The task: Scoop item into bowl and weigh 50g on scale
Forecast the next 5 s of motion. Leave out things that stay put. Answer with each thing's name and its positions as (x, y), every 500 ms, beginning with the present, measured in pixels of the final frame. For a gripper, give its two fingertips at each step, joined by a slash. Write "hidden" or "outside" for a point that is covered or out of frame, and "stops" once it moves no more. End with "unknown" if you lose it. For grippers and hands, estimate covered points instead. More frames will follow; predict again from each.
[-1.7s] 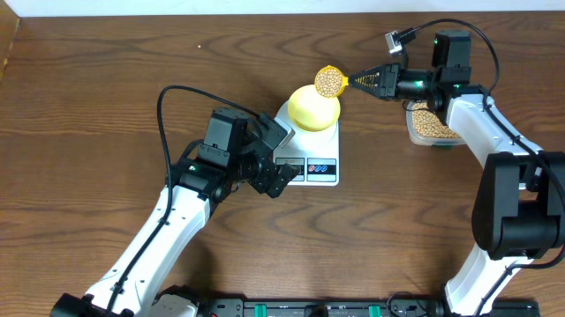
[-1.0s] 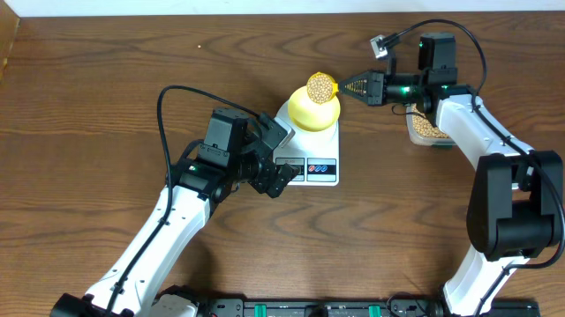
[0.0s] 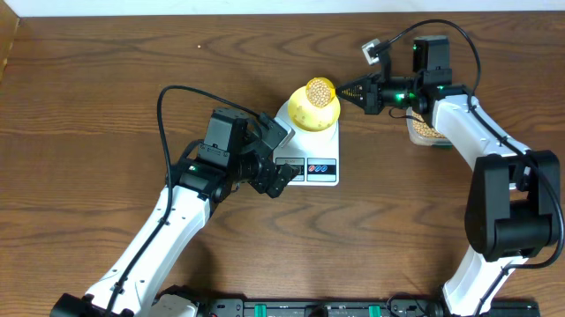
yellow measuring scoop: (329, 92) (327, 92) (327, 92) (328, 93) (328, 95) (328, 96) (327, 97) (323, 97) (322, 92) (321, 86) (347, 43)
robot's right gripper: (337, 91)/(337, 91) (335, 92)/(335, 92) (335, 92)/(335, 92) (335, 92)/(335, 92) (335, 95)/(335, 95) (335, 98)/(335, 98) (335, 98)/(335, 98) (330, 100)/(330, 100) (330, 99)/(330, 99) (330, 92)/(330, 92) (353, 46)/(353, 46)

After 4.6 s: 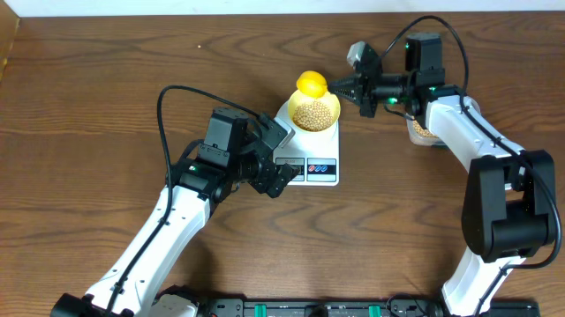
yellow measuring scoop: (321, 85) (353, 33) (426, 24) (425, 45) (425, 66) (425, 87) (434, 100) (443, 114) (450, 123) (451, 124) (445, 122)
robot's right gripper: (329, 87)/(329, 87) (367, 35)/(367, 35) (438, 28)/(438, 28) (417, 45)/(417, 45) (409, 48)/(409, 48) (432, 84)/(432, 84) (452, 109)/(452, 109) (453, 116)/(453, 116) (450, 115)/(450, 115) (454, 119)/(454, 119) (445, 121)/(445, 121)

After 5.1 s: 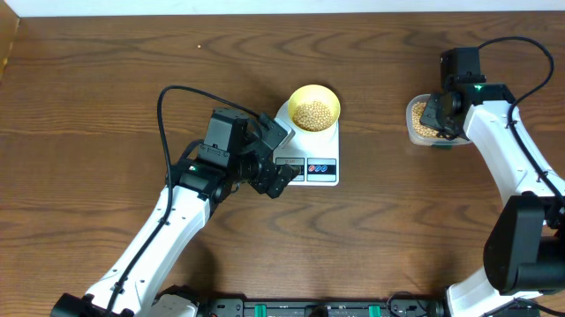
yellow measuring scoop: (444, 122) (442, 119) (440, 116) (444, 117) (456, 117) (457, 107) (451, 103) (444, 85) (424, 65) (393, 58) (353, 67)
robot's right gripper: (443, 121)/(443, 121) (436, 120)/(436, 120) (435, 115)/(435, 115) (437, 122)/(437, 122) (451, 121)/(451, 121) (459, 113)/(459, 113) (454, 110)/(454, 110) (448, 91)/(448, 91) (428, 73)/(428, 73) (393, 66)/(393, 66) (349, 72)/(349, 73)

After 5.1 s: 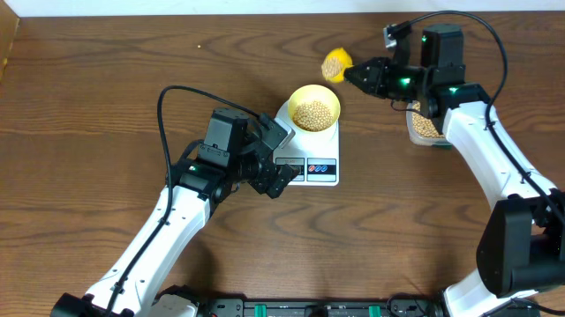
yellow measuring scoop: (344, 69) (338, 82) (331, 95) (328, 103) (328, 103) (328, 103) (329, 104) (330, 104) stops
robot's right gripper: (345, 73)/(347, 74) (332, 83)/(334, 83) (333, 82)/(336, 83) (333, 81)/(339, 82) (333, 81)/(340, 82) (334, 81)/(341, 83) (335, 84)/(342, 85) (335, 85)/(344, 87) (334, 85)/(344, 88) (336, 83)/(352, 86) (339, 82)/(357, 87)

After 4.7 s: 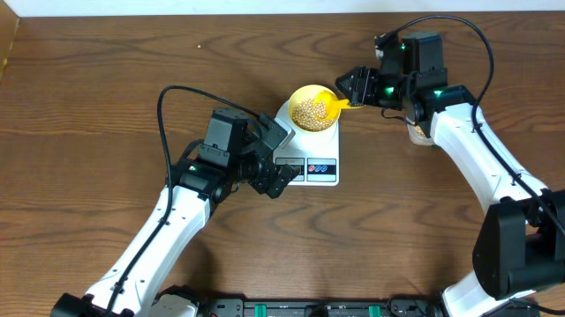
robot's right gripper: (338, 82)/(355, 86) (340, 86)/(359, 90) (338, 85)/(369, 93) (340, 93)/(374, 103) (345, 100)/(378, 111) (342, 103)/(373, 116) (342, 105)/(366, 115) (349, 109)/(358, 113) (352, 110)/(355, 112) (351, 111)/(352, 111) (349, 102)/(349, 102)

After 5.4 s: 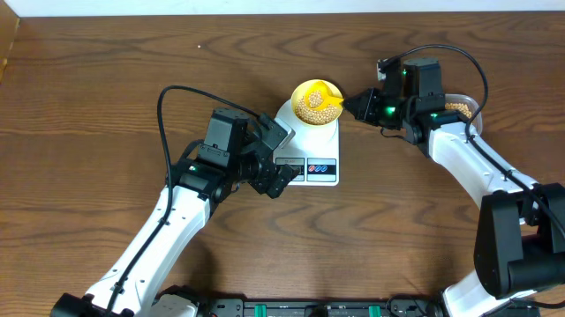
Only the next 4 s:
yellow measuring scoop: (330, 100) (323, 104) (314, 110) (308, 113) (307, 114) (311, 110) (318, 105) (314, 105) (312, 101)
yellow bowl: (317, 103) (317, 103) (312, 105) (305, 109) (304, 110) (302, 111) stops
robot's right gripper: (345, 103)/(345, 103) (339, 107)/(339, 107) (328, 112)/(328, 112) (325, 114)/(325, 114) (324, 115)/(324, 115) (323, 117)/(323, 117) (339, 106)/(339, 106) (336, 107)/(336, 107) (337, 102)/(337, 102)

